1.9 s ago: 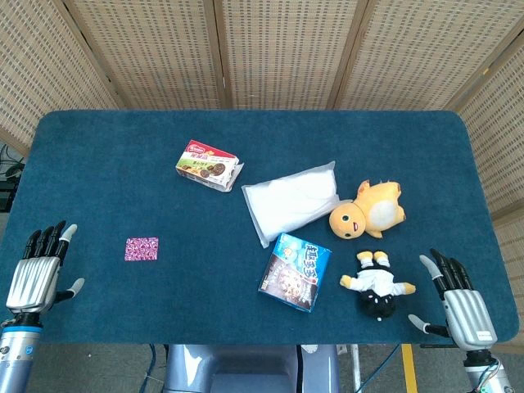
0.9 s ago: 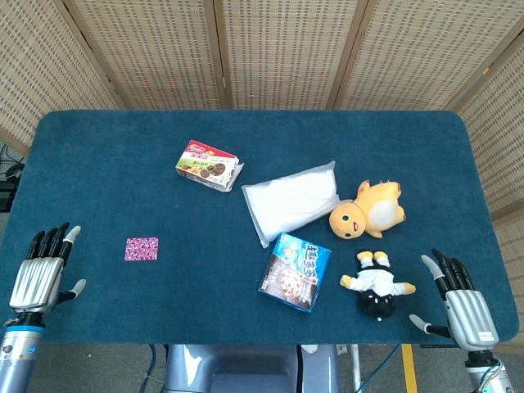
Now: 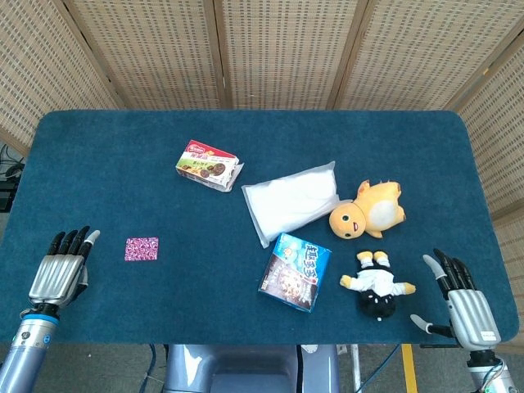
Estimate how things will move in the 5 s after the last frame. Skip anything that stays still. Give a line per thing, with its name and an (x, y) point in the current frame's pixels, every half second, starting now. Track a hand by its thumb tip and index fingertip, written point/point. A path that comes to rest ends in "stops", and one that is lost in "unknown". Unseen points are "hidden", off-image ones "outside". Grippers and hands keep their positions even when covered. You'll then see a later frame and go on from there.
pink patterned card: (142, 249) (142, 249) (142, 249) (142, 249) (142, 249) (126, 251) (109, 253) (96, 255) stops
pink patterned card: (142, 249) (142, 249) (142, 249) (142, 249) (142, 249) (137, 250) (130, 251) stops
left robot hand: (85, 268)/(98, 232) (100, 258)/(115, 227) (113, 264)/(126, 237) (128, 268)/(139, 248) (132, 269)/(144, 248) (115, 272)/(127, 250) (89, 275)/(100, 253) (73, 273)/(84, 251) (93, 260)/(107, 235) (111, 269)/(122, 249) (115, 269)/(126, 249)

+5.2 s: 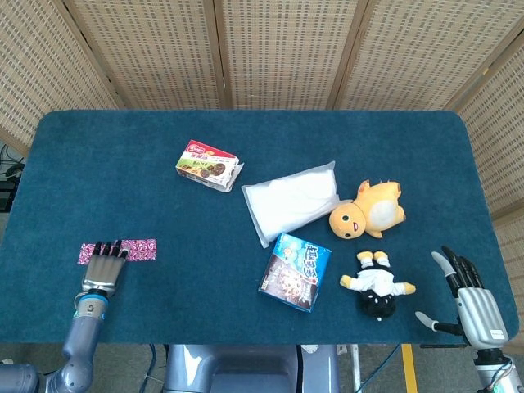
pink patterned card: (129, 251) (129, 251) (134, 258) (140, 268) (145, 276) stops
left robot hand: (116, 269)/(127, 249) (117, 273)/(128, 252) (122, 279)/(133, 260) (127, 288)/(139, 269) (128, 293)/(141, 270) (127, 281)/(135, 242) (133, 269)/(137, 224) (140, 263)/(145, 226) (143, 261)/(146, 228) (140, 262)/(142, 229) (140, 264)/(143, 230)

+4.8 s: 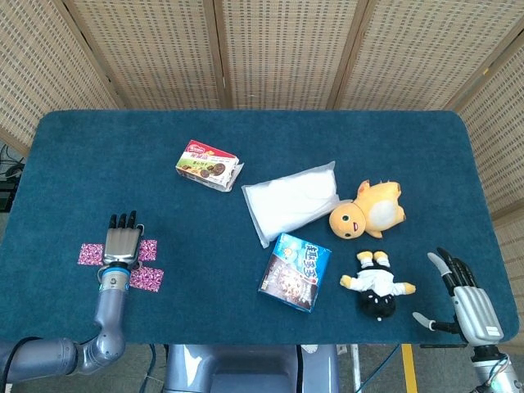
pink patterned card: (140, 251) (140, 251) (140, 251) (140, 251) (141, 249) (141, 249) (140, 246) (129, 246) (108, 250) (98, 252) (91, 253)
left robot hand: (140, 264)/(142, 230) (139, 264)/(143, 231) (139, 264)/(143, 232) (139, 264)/(143, 234) (139, 262)/(142, 234) (139, 262)/(142, 234) (138, 259)/(141, 231) (125, 258)/(129, 231) (104, 261)/(108, 234) (94, 263)/(98, 236) (85, 264)/(90, 237)

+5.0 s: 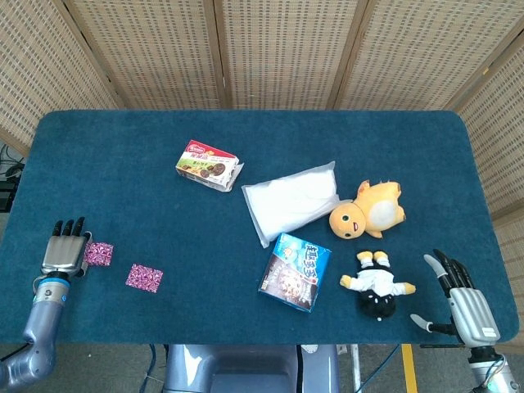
left robot hand: (85, 264)/(90, 237) (88, 264)/(92, 237) (86, 266)/(90, 238) (84, 265)/(87, 234) (93, 266)/(97, 232) (124, 277)/(131, 245) (137, 284)/(146, 254) (134, 288)/(143, 256) (134, 290)/(143, 258) (136, 291)/(145, 259) (137, 291)/(148, 259)

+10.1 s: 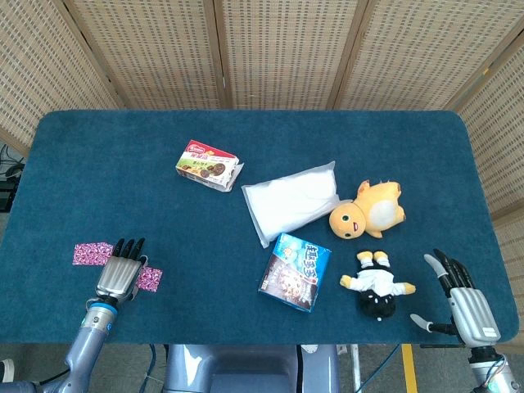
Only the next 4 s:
pink patterned card: (144, 278) (143, 275) (128, 263) (102, 255) (86, 254) stops
left robot hand: (136, 288)/(146, 263) (134, 286)/(144, 260) (118, 275)/(126, 246) (92, 268)/(97, 239) (75, 267)/(80, 239) (73, 267)/(77, 239) (71, 267)/(74, 237) (77, 264)/(79, 230) (88, 260)/(85, 221)

